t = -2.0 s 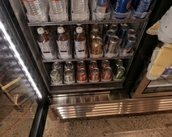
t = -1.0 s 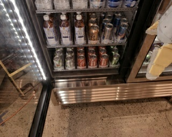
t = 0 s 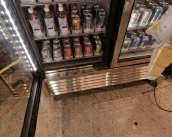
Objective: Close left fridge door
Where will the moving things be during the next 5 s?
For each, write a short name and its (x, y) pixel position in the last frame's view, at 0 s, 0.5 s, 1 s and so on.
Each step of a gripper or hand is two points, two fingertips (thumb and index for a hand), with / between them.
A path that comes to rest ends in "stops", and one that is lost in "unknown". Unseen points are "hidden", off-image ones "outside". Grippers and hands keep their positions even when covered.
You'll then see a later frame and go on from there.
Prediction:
glass fridge door with steel frame: (16, 71) (14, 80) (29, 62) (27, 58) (29, 52) (39, 47) (63, 43) (88, 40) (100, 39) (113, 40) (144, 49)

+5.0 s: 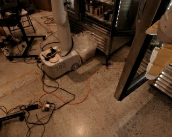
glass fridge door with steel frame: (144, 49) (157, 70) (157, 70) (157, 70) (157, 70) (157, 70) (157, 70) (157, 70) (159, 67) (163, 63) (151, 52)
right gripper: (149, 78)/(146, 32) (149, 78)/(146, 32) (147, 77)/(145, 30) (129, 65)/(130, 50) (121, 59)/(122, 55) (118, 55)/(119, 51) (115, 51)/(116, 48) (116, 51)/(117, 48) (117, 49)/(118, 47) (118, 48)/(118, 45) (118, 47)/(118, 45)
left gripper: outside outside outside (110, 9)/(120, 11) outside outside outside (120, 19)/(123, 18) (109, 20)/(111, 18) (92, 20)/(93, 18) (62, 24)/(63, 22)
hand on the left: outside (23, 17)/(25, 19) (23, 16)/(26, 18) (23, 16)/(26, 18) (23, 16)/(26, 17) (23, 14)/(26, 16) (22, 13)/(26, 15) (21, 12)/(26, 15) outside outside outside

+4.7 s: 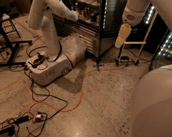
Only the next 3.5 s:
glass fridge door with steel frame: (164, 62) (145, 47) (126, 32) (122, 36) (128, 40) (122, 40) (115, 39) (110, 39)
left gripper: (86, 20)/(87, 18) (50, 25)/(50, 24) (15, 31)/(14, 29) outside (18, 48)/(18, 46) outside outside outside

